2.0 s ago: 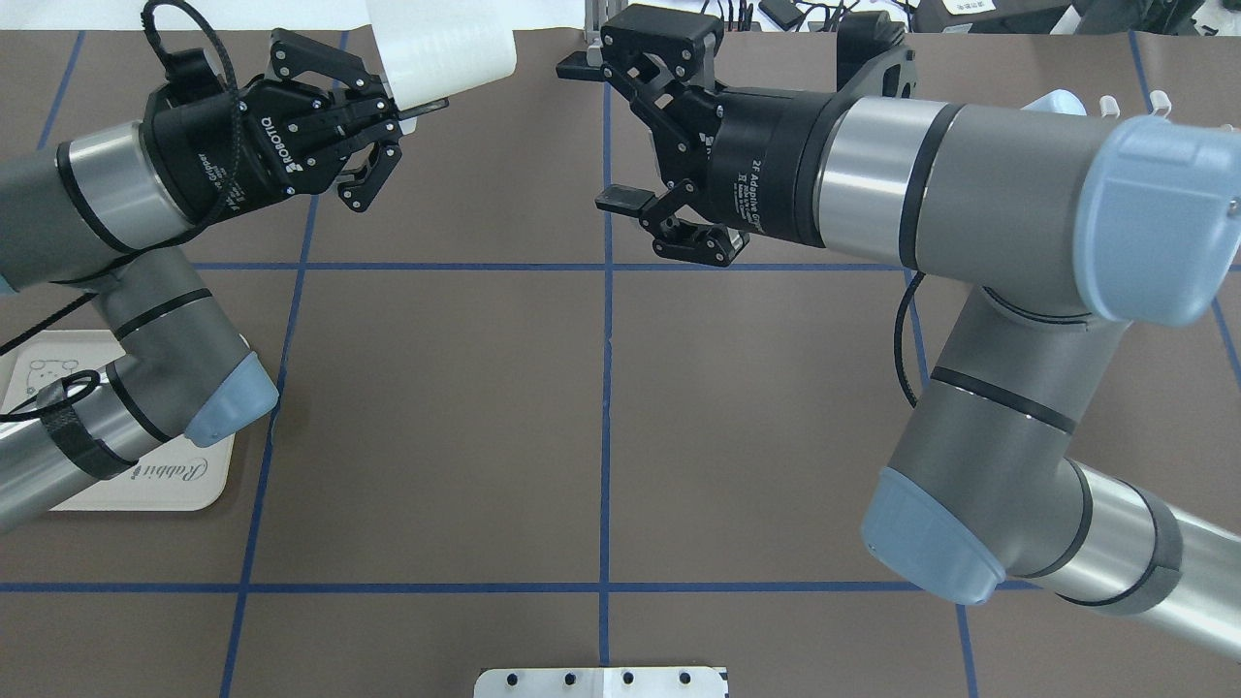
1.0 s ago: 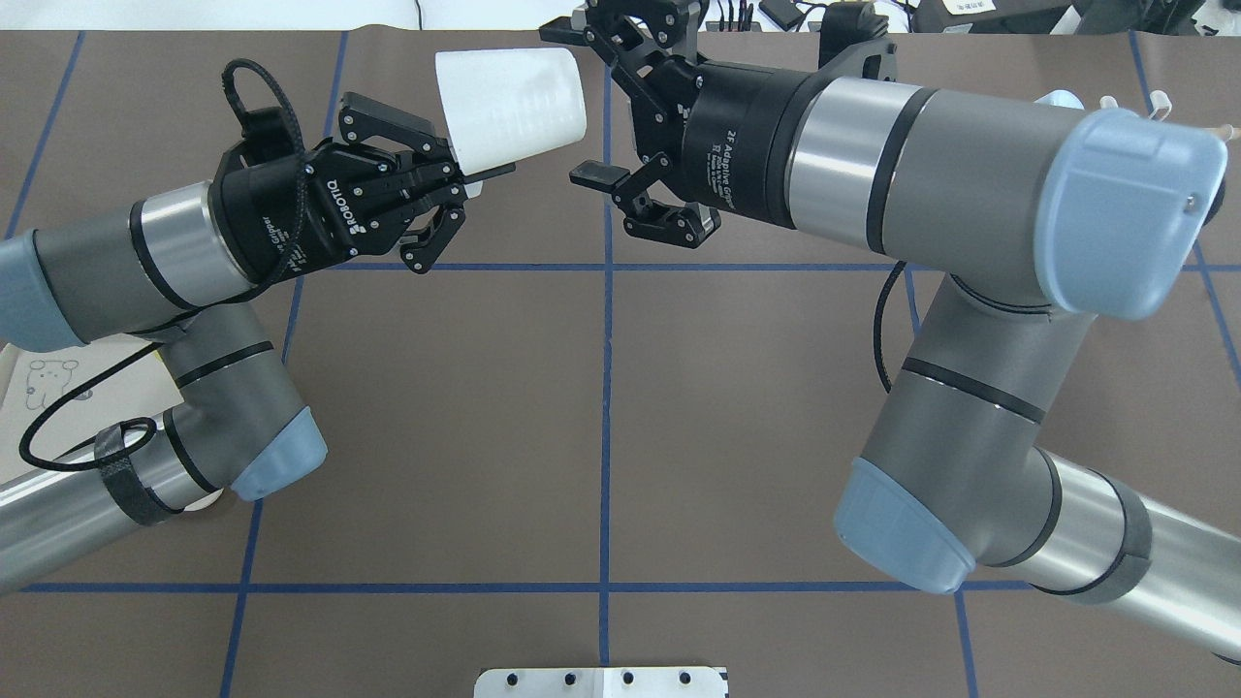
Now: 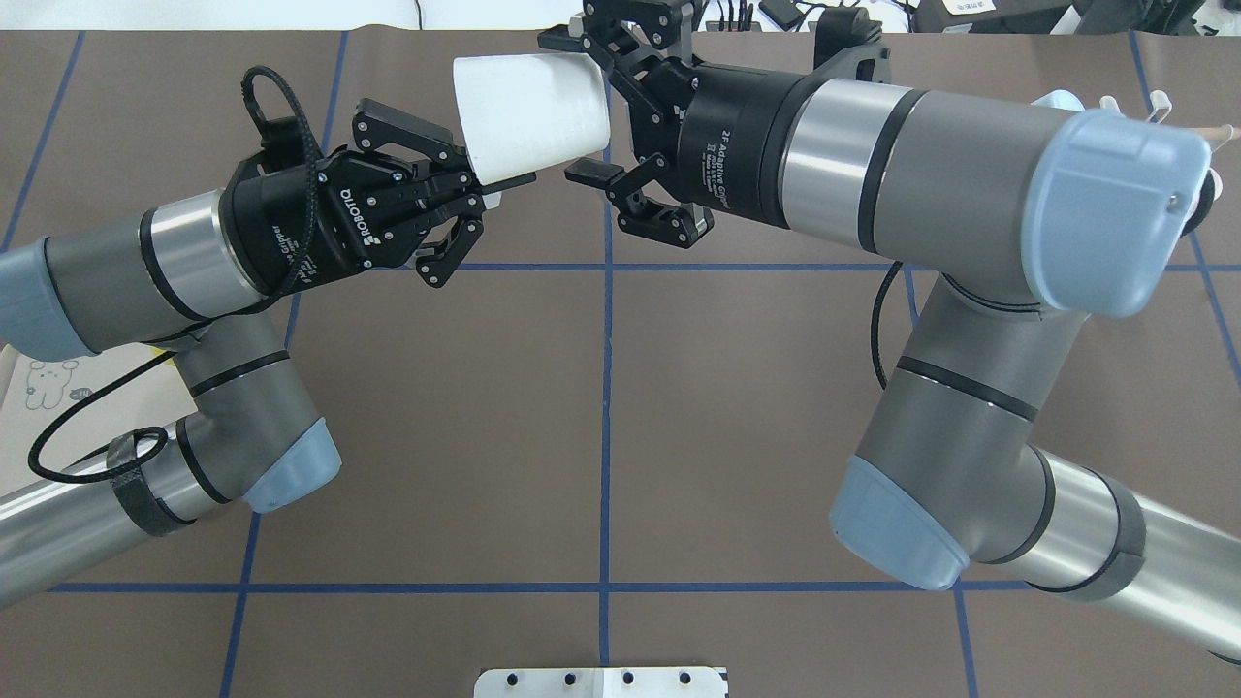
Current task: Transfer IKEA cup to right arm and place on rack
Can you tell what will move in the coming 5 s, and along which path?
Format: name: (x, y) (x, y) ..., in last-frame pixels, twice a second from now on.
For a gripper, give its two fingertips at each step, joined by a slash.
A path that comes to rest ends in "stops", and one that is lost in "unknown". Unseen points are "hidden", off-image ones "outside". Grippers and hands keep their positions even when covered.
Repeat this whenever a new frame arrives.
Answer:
white cup: (529, 112) (526, 114) (571, 91) (654, 62) (875, 16) (1053, 4) (1139, 21) (1153, 42) (1150, 64) (1146, 76) (1142, 81)
robot's left gripper: (530, 165)/(529, 161) (529, 164)/(526, 157) (525, 196)/(496, 113) (509, 176)/(483, 100) (501, 170)/(476, 96) stops
robot's right gripper: (551, 41)/(577, 168) (541, 53)/(558, 147) (547, 47)/(563, 141) (664, 3)/(675, 93) outside/(900, 22) outside outside (1145, 18)/(1201, 15) (1141, 38)/(1196, 36) (1120, 50)/(1174, 47) (1117, 54)/(1171, 51)

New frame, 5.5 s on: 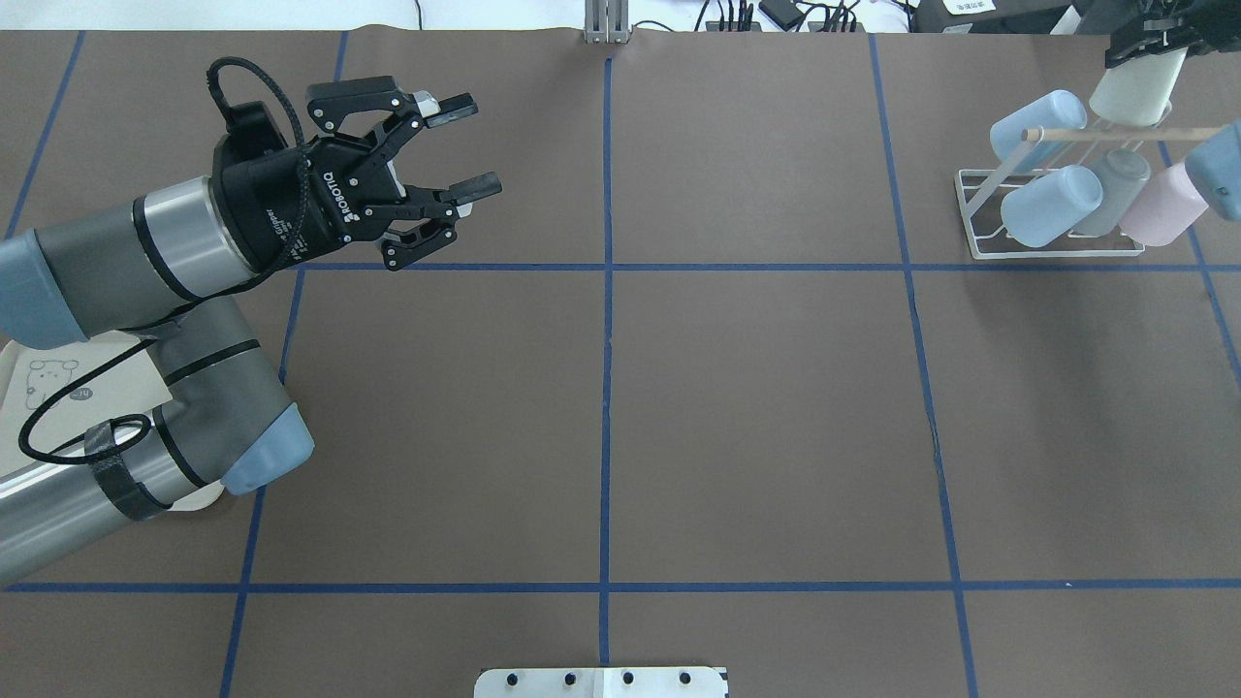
white cup: (1138, 85) (1135, 88) (1132, 90) (1129, 93) (1127, 94) (1127, 95) (1096, 122) (1096, 122) (1096, 122) (1096, 122) hidden
robot's left gripper: (497, 176)/(472, 104) (496, 174)/(471, 101) (495, 173)/(470, 99) (495, 171)/(468, 97) (495, 170)/(468, 96) (495, 171)/(468, 96) (495, 171)/(468, 95) (451, 146)/(422, 71) (292, 165)/(292, 126) (160, 179)/(190, 167) (122, 245)/(166, 237)
robot's right gripper: (1113, 58)/(1167, 55) (1108, 63)/(1161, 60) (1107, 66)/(1159, 63) (1103, 68)/(1156, 65) (1100, 70)/(1152, 66) (1101, 71)/(1154, 67) (1093, 70)/(1169, 64) (1064, 40)/(1140, 40) (951, 47)/(1020, 65) (871, 65)/(938, 88) (838, 77)/(906, 100)

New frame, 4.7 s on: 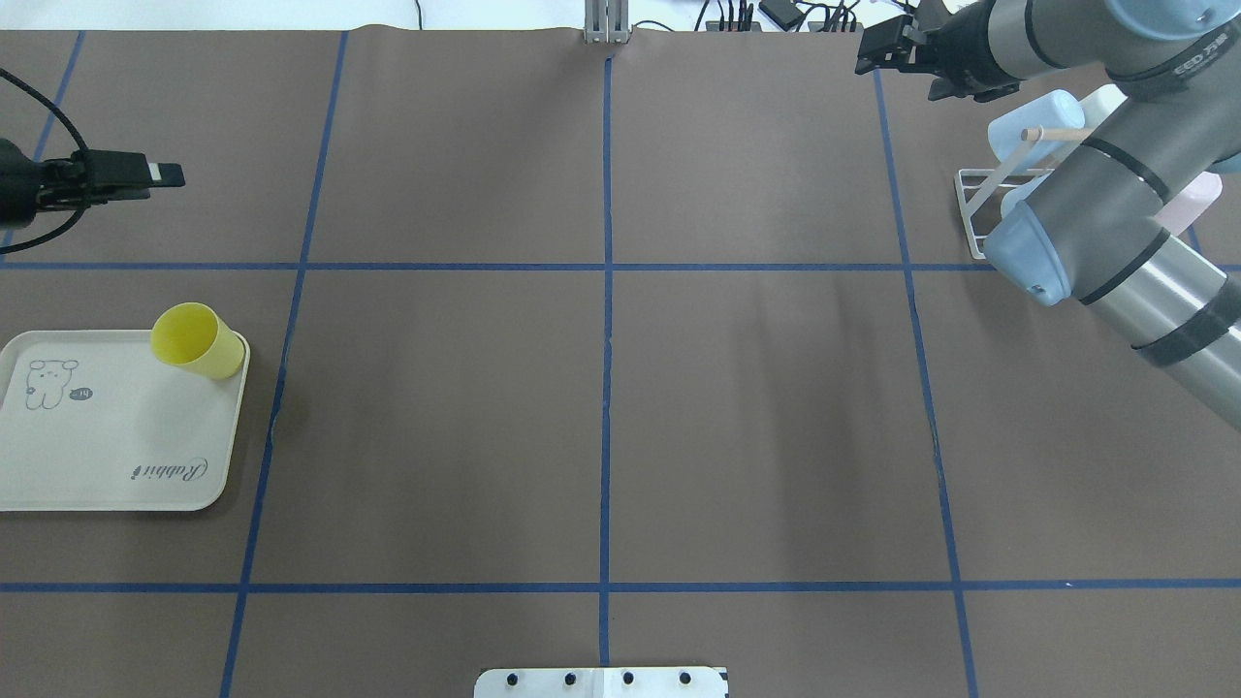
yellow cup: (198, 341) (198, 341) (201, 340) (204, 340) (206, 337) (220, 279) (324, 253) (478, 254) (590, 226) (633, 173) (619, 103)
robot's left gripper: (134, 194)/(171, 185) (120, 273)/(166, 265) (136, 316)/(182, 309) (160, 338)/(201, 333) (178, 334)/(181, 334) (166, 284)/(169, 284) (268, 223)/(271, 222) (439, 267)/(441, 266) (572, 248)/(574, 246) (608, 211)/(610, 208) (596, 141)/(596, 137)
robot's right gripper: (853, 70)/(921, 94) (836, 80)/(903, 102) (834, 83)/(901, 105) (833, 83)/(900, 105) (833, 83)/(900, 105) (831, 82)/(898, 104) (828, 77)/(896, 100) (805, 68)/(874, 104) (767, 65)/(834, 122) (758, 52)/(819, 133) (756, 26)/(806, 132)

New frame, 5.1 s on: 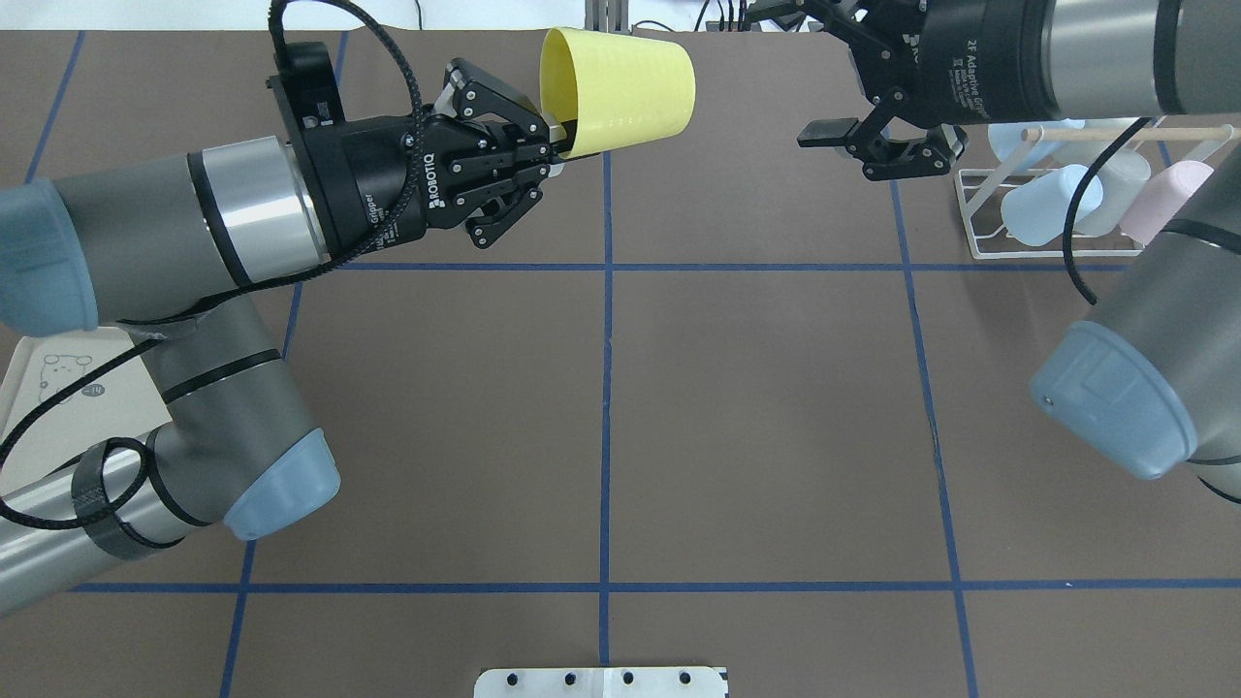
yellow cup: (617, 91) (609, 81) (584, 45) (591, 43) (606, 41) (630, 37) (637, 42) (645, 42) (648, 39) (655, 36) (678, 23)
robot's left gripper: (594, 136)/(594, 132) (585, 120)/(586, 116) (573, 96)/(572, 92) (581, 95)/(580, 91) (594, 93)/(593, 89) (618, 89)/(617, 85) (624, 96)/(624, 92) (631, 93)/(630, 88) (634, 91)/(634, 87) (636, 95)/(633, 80) (626, 135)/(610, 40)
robot's right gripper: (756, 20)/(803, 132) outside/(784, 124) outside/(771, 124) outside/(739, 122) outside/(711, 116) outside/(695, 113) outside/(677, 103) outside/(675, 104) outside/(673, 101) outside/(665, 81) outside/(667, 79)

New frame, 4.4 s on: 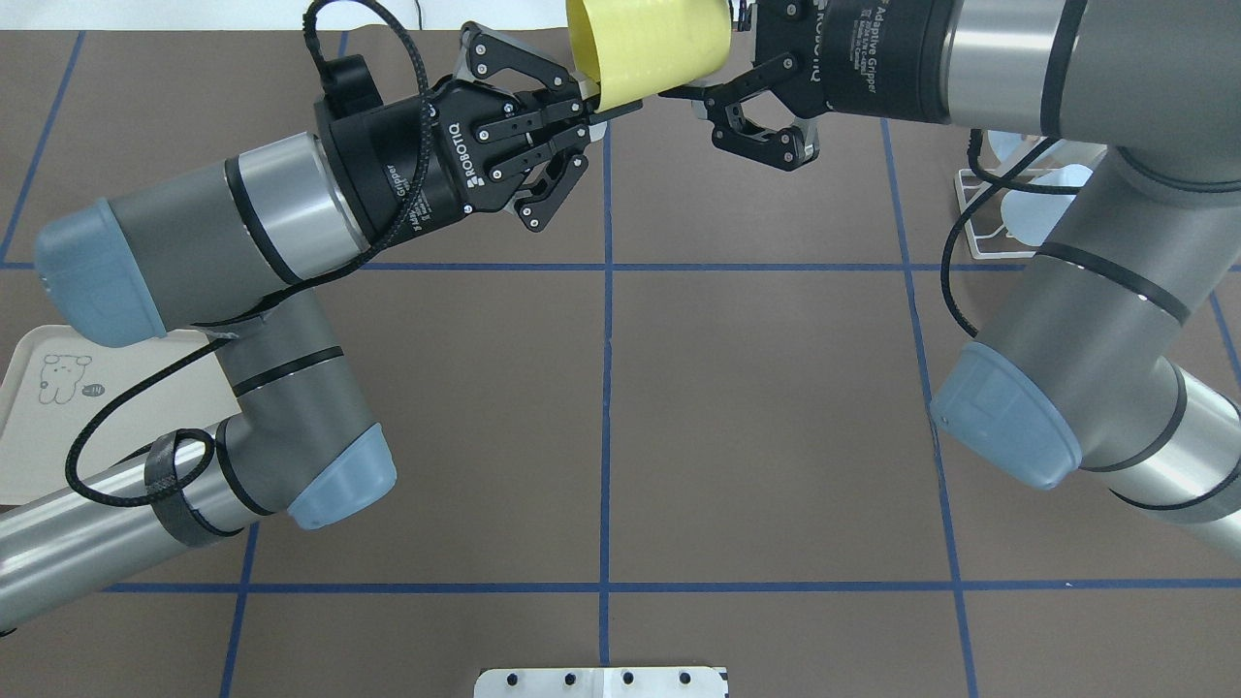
yellow cup: (650, 39) (673, 26) (696, 13) (814, 5) (963, 0) (1076, 9) (1182, 19) (1196, 30) (1194, 35) (1193, 57) (1189, 69)
robot's left gripper: (635, 91)/(634, 85) (632, 129)/(617, 40) (592, 150)/(578, 61) (498, 169)/(486, 98) (369, 174)/(373, 128) (334, 173)/(342, 133) stops
robot's right gripper: outside/(665, 83) outside/(665, 81) outside/(697, 56) outside/(829, 10) outside outside outside outside outside/(1231, 0) (1183, 23)/(1238, 25) (1176, 30)/(1230, 32)

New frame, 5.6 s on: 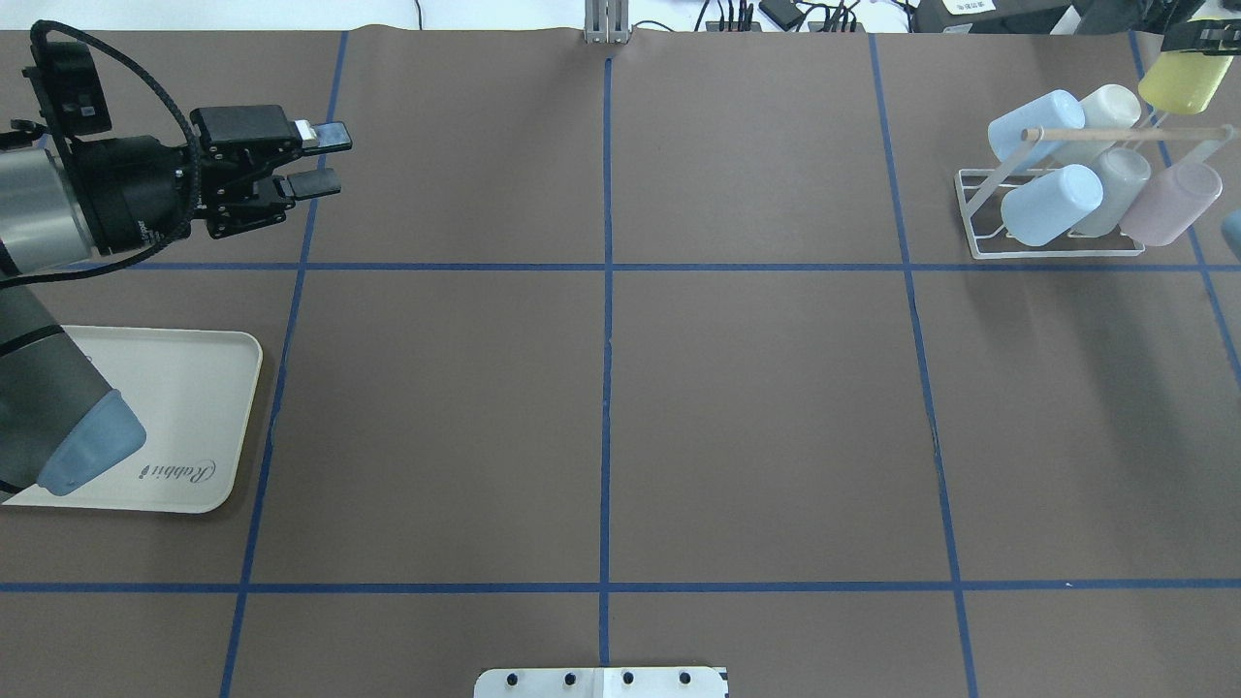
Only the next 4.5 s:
yellow cup: (1185, 78) (1183, 82) (1181, 86) (1163, 101) (1146, 114) stops
robot's left gripper: (337, 175)/(345, 135) (337, 175)/(345, 134) (337, 174)/(344, 133) (337, 173)/(344, 132) (335, 172)/(342, 130) (286, 158)/(305, 129) (48, 145)/(88, 155) outside outside outside
robot's right gripper: (1171, 40)/(1225, 42) (1168, 47)/(1221, 49) (1164, 55)/(1217, 57) (1158, 61)/(1213, 63) (1151, 64)/(1225, 66) (1158, 49)/(1230, 51) outside outside outside outside

